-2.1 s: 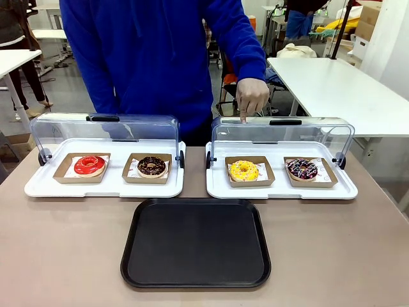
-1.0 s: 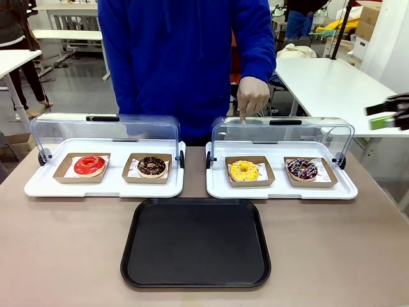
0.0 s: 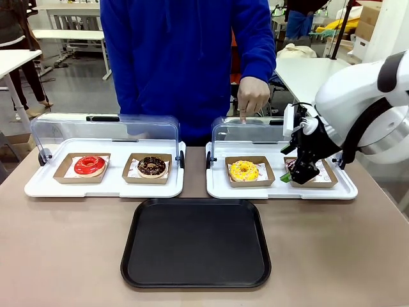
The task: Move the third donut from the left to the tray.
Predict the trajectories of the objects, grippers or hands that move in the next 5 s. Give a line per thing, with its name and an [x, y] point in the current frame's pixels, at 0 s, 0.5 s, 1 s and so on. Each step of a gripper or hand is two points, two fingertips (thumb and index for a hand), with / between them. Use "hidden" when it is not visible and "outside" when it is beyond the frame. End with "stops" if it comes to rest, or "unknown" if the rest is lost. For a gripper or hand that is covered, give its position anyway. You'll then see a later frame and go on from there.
robot's right gripper: [283, 155]/[282, 179] [286, 154]/[286, 178] [277, 158]/[276, 183] [270, 160]/[271, 184] [269, 158]/[271, 182] [266, 164]/[269, 187] [266, 166]/[269, 188] [266, 168]/[269, 189] [265, 174]/[266, 187] [265, 181]/[266, 184] [265, 182]/[265, 183]

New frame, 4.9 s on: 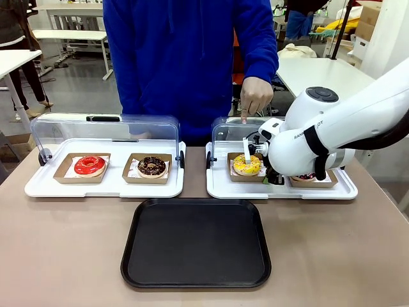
yellow sprinkled donut in paper box: [250, 167] [249, 168] [250, 166] [248, 157] [244, 160] [231, 169] [210, 193] [201, 208] [196, 217] [192, 220] [186, 226]
human hand: [242, 107]/[244, 122] [224, 97]/[226, 100] outside outside outside outside outside outside outside outside outside
robot's right gripper: [266, 182]/[266, 183] [265, 183]/[265, 183] [266, 180]/[266, 181] [263, 173]/[263, 174] [264, 181]/[264, 182] [249, 190]/[249, 190] [229, 213]/[229, 214] [221, 229]/[221, 230] [215, 241]/[215, 241] [213, 242]/[213, 243] [208, 249]/[208, 250]

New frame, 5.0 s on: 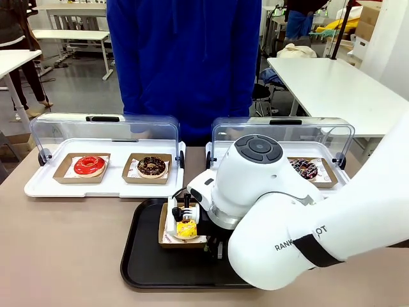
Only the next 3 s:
robot's right gripper: [208, 249]/[208, 250] [208, 238]/[209, 261] [210, 230]/[212, 263] [211, 215]/[212, 251] stops

